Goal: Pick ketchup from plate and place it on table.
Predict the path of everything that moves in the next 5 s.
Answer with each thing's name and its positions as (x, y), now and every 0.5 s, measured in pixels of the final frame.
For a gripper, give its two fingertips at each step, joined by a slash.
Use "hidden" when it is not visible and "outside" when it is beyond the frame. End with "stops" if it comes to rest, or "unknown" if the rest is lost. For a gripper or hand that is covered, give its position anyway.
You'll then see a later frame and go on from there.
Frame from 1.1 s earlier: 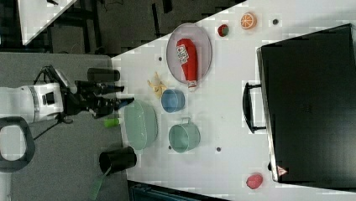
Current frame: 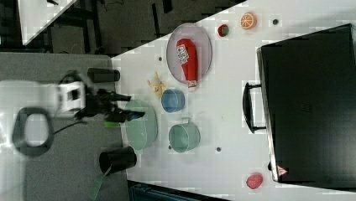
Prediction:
red ketchup bottle: (187, 61) (187, 61) (187, 61) (187, 61) (188, 60) (188, 58) (170, 62) (152, 66) (143, 73) (179, 100) (199, 112)
robot gripper: (131, 98)/(145, 114) (158, 88)/(168, 96) (180, 77)/(188, 79) (186, 66)/(194, 67) (190, 63)/(198, 63) (193, 61)/(200, 62) (176, 66)/(183, 67) (159, 71)/(167, 71) (150, 80)/(158, 80) (184, 106)/(192, 107) (201, 118)/(209, 120)

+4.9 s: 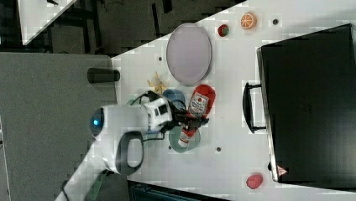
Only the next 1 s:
red ketchup bottle: (198, 112) (203, 114) (209, 115)
robot gripper: (202, 119)/(209, 120) (198, 114)/(209, 120) (194, 109)/(209, 119)

